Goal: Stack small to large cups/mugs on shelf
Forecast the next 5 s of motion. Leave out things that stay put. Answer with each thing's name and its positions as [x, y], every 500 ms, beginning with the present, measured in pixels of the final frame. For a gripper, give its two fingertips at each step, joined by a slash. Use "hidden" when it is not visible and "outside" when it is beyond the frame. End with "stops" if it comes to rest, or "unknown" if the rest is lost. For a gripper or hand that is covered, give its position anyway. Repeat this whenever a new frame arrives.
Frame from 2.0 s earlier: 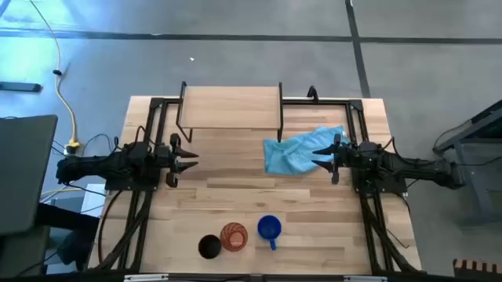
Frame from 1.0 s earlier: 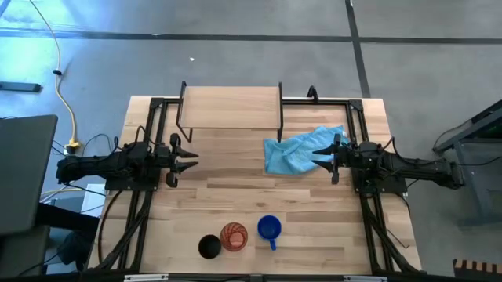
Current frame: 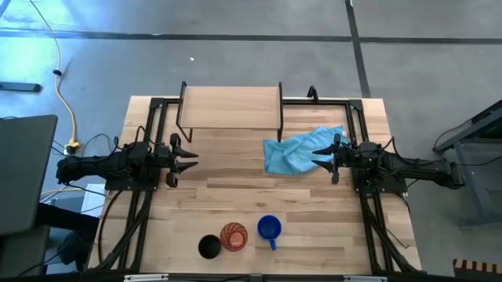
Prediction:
robot's left gripper: [199, 157]/[198, 163] [199, 157]/[198, 163] [193, 164]/[190, 167] [191, 157]/[188, 159] [185, 156]/[180, 157] [204, 176]/[200, 180] [231, 195]/[228, 201] [222, 194]/[221, 200] [225, 210]/[224, 216] [231, 218]/[231, 224] [235, 221]/[236, 227]
robot's right gripper: [311, 160]/[312, 153] [311, 160]/[312, 153] [311, 158]/[312, 151] [320, 143]/[318, 140] [319, 143]/[317, 142] [316, 150]/[314, 148] [315, 150]/[314, 148] [315, 155]/[313, 153] [318, 157]/[317, 150] [306, 158]/[305, 150] [307, 158]/[306, 150]

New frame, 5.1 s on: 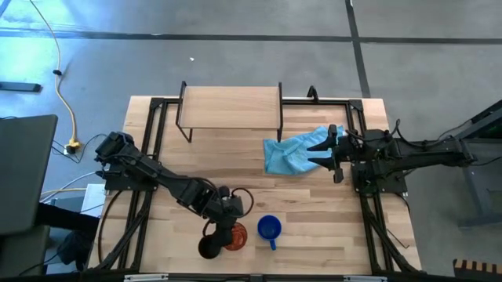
translucent red tumbler: [234, 237] [229, 218] [224, 199] [216, 135] [206, 93] [201, 85] [199, 88] [195, 94] stops
robot's left gripper: [235, 221]/[235, 227] [232, 220]/[232, 221] [224, 187]/[224, 187] [211, 119]/[211, 119] [194, 80]/[194, 80] [192, 75]/[192, 75] [193, 77]/[193, 77] [186, 85]/[186, 85] [186, 85]/[186, 85] [184, 83]/[184, 83] [188, 83]/[188, 83]
robot's right gripper: [307, 158]/[306, 150] [307, 158]/[306, 151] [307, 158]/[306, 151] [302, 162]/[302, 155] [291, 166]/[290, 160] [283, 175]/[282, 169] stops

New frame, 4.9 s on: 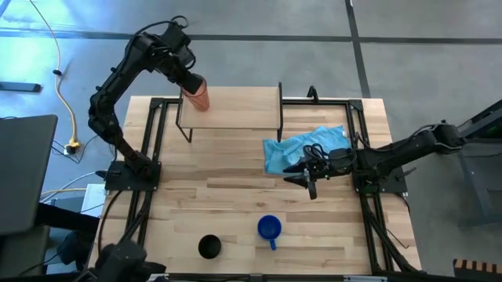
robot's left gripper: [188, 82]/[188, 82] [189, 83]/[190, 83] [188, 81]/[193, 85] [185, 75]/[194, 81] [173, 79]/[180, 84] [152, 141]/[153, 147] [161, 163]/[161, 167] [175, 162]/[173, 167] [176, 165]/[172, 170] [189, 193]/[187, 200] [204, 222]/[202, 231]

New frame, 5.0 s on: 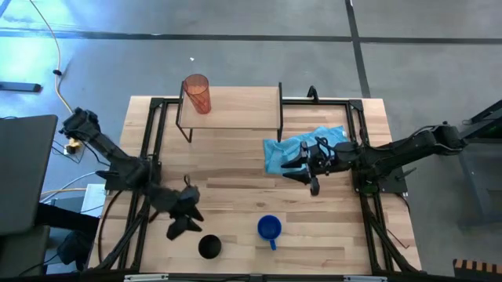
dark metal cup: [209, 247] [209, 247] [209, 247] [209, 247] [214, 238] [222, 224] [229, 202] [233, 148] [236, 93] [233, 87] [232, 91]
robot's left gripper: [204, 222]/[202, 231] [205, 224]/[206, 235] [205, 232]/[207, 243] [210, 231]/[211, 238] [209, 234]/[210, 236] [213, 227]/[213, 228] [230, 194]/[230, 194] [234, 138]/[234, 138] [226, 83]/[226, 83] [224, 70]/[224, 70] [226, 78]/[226, 78]

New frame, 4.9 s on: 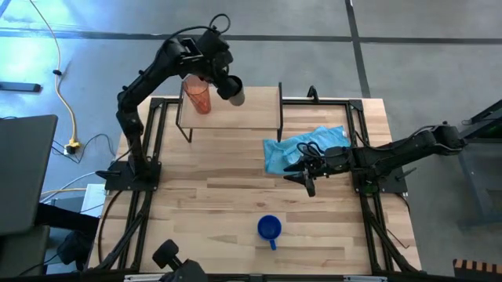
dark metal cup: [233, 90] [230, 95] [229, 94] [230, 96] stops
robot's left gripper: [226, 78]/[226, 78] [224, 82]/[224, 82] [223, 82]/[223, 82] [223, 83]/[223, 83] [225, 85]/[225, 85] [223, 85]/[223, 85] [224, 86]/[224, 86] [223, 85]/[224, 87] [221, 83]/[225, 88] [220, 80]/[227, 87] [218, 76]/[225, 83]

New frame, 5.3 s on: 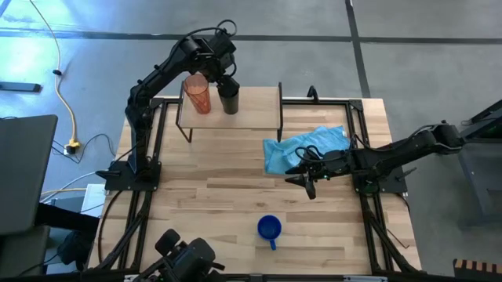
robot's left gripper: [220, 76]/[226, 83] [218, 71]/[226, 80] [203, 56]/[211, 65] [154, 97]/[150, 110] [126, 123]/[120, 137] [136, 131]/[131, 142] [141, 123]/[137, 134] [140, 125]/[136, 137] [138, 127]/[134, 140] stops
robot's right gripper: [285, 180]/[285, 174] [285, 180]/[285, 174] [285, 180]/[285, 174] [293, 205]/[292, 200] [293, 229]/[293, 224] [278, 259]/[280, 253] [276, 258]/[280, 252] [266, 249]/[272, 245] [270, 247]/[273, 244] [270, 246]/[275, 242] [272, 243]/[279, 237]

